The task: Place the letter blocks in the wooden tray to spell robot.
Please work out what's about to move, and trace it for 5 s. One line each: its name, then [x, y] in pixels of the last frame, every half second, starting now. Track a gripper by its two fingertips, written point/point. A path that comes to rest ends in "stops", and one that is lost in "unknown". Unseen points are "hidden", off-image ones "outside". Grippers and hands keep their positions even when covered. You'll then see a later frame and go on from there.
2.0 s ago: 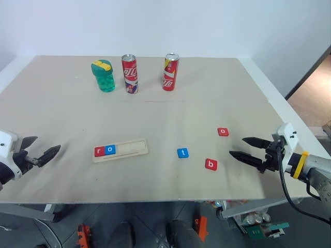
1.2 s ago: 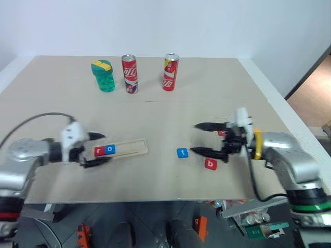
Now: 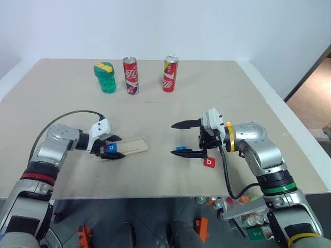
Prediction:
wooden tray: [121, 149] [148, 155] stops
red letter r block: [101, 149] [128, 152] [132, 152] [132, 153] [132, 152] [132, 152] [132, 153] stops
blue letter o block: [112, 148] [138, 152] [143, 153] [142, 153] [143, 153] [143, 153] [142, 153] stops
red letter b block: [209, 162] [213, 164] [213, 165] [212, 163] [201, 159] [173, 148] [155, 152] [152, 156] [152, 156] [150, 155] [150, 154]
left gripper: [122, 139]/[125, 156] [150, 145]/[151, 164] [153, 144]/[155, 165] [158, 142]/[161, 166] [153, 144]/[161, 167] [136, 147]/[149, 165] [126, 147]/[142, 163] [127, 148]/[143, 165] [134, 156]/[146, 179] [136, 161]/[145, 185] [139, 164]/[147, 188]
right gripper: [171, 127]/[170, 152] [172, 126]/[171, 150] [195, 131]/[190, 153] [213, 152]/[205, 168] [201, 152]/[194, 162] [172, 142]/[165, 152] [152, 146]/[148, 156] [149, 144]/[145, 160] [155, 135]/[150, 150] [150, 158]/[149, 161] [170, 142]/[166, 150]

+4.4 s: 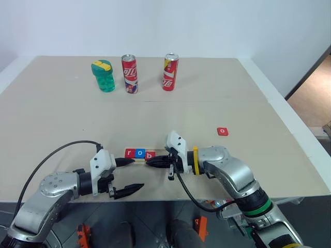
red letter o block: [222, 132] [223, 132] [223, 131] [221, 131] [222, 130] [221, 130] [205, 140] [198, 153] [198, 154] stops
left gripper: [135, 161]/[144, 184] [138, 163]/[146, 188] [141, 165]/[148, 191] [146, 166]/[151, 193] [142, 153]/[153, 176] [143, 150]/[156, 173] [145, 152]/[157, 176] [147, 156]/[158, 181] [153, 159]/[162, 185] stops
right gripper: [146, 161]/[145, 163] [166, 145]/[163, 152] [185, 129]/[180, 141] [206, 115]/[199, 129] [219, 119]/[206, 123] [223, 123]/[211, 126] [210, 136]/[199, 140] [205, 146]/[194, 152] [210, 128]/[201, 145] [197, 139]/[196, 159] [196, 148]/[191, 164]

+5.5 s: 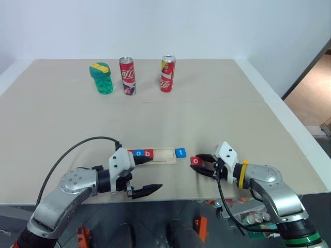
red letter o block: [196, 161] [177, 130] [166, 142] [158, 151] stops
left gripper: [153, 159]/[163, 184] [136, 147]/[149, 166] [132, 148]/[147, 167] [130, 148]/[145, 167] [131, 149]/[146, 168] [131, 149]/[146, 169] [133, 156]/[146, 177] [132, 158]/[145, 179] [131, 158]/[145, 179] [136, 158]/[149, 181] [143, 159]/[153, 183]
right gripper: [195, 156]/[190, 165] [177, 125]/[170, 135] [167, 137]/[160, 147] [159, 146]/[152, 157] [159, 145]/[149, 159] [164, 128]/[151, 143] [155, 152]/[151, 158] [153, 154]/[151, 158] [156, 141]/[153, 146] [164, 140]/[162, 150] [174, 141]/[173, 158]

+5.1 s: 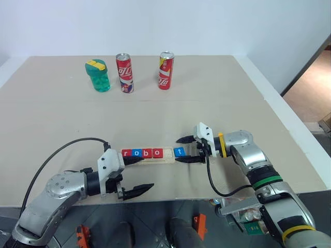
red letter r block: [127, 154] [126, 153] [127, 153] [127, 153] [126, 155] [125, 156] [125, 158] [123, 158] [126, 166] [127, 168] [126, 168]
blue letter o block: [137, 153] [137, 153] [137, 153] [137, 153] [136, 154] [136, 155] [136, 157] [134, 157] [136, 162] stops
blue letter t block: [179, 152] [182, 150] [182, 151] [182, 151] [176, 152] [170, 154] [167, 153] [164, 154] [164, 151] stops
left gripper: [144, 159]/[154, 184] [141, 151]/[154, 175] [138, 150]/[151, 172] [138, 150]/[151, 172] [135, 149]/[149, 170] [133, 149]/[147, 169] [130, 148]/[145, 168] [131, 148]/[145, 167] [132, 149]/[146, 169] stops
right gripper: [176, 142]/[175, 159] [179, 144]/[175, 154] [180, 145]/[176, 156] [183, 146]/[177, 156] [176, 147]/[172, 157] [170, 149]/[168, 159] [167, 148]/[165, 159] [164, 148]/[162, 162] [163, 142]/[161, 161] [168, 142]/[166, 152] [168, 149]/[166, 153]

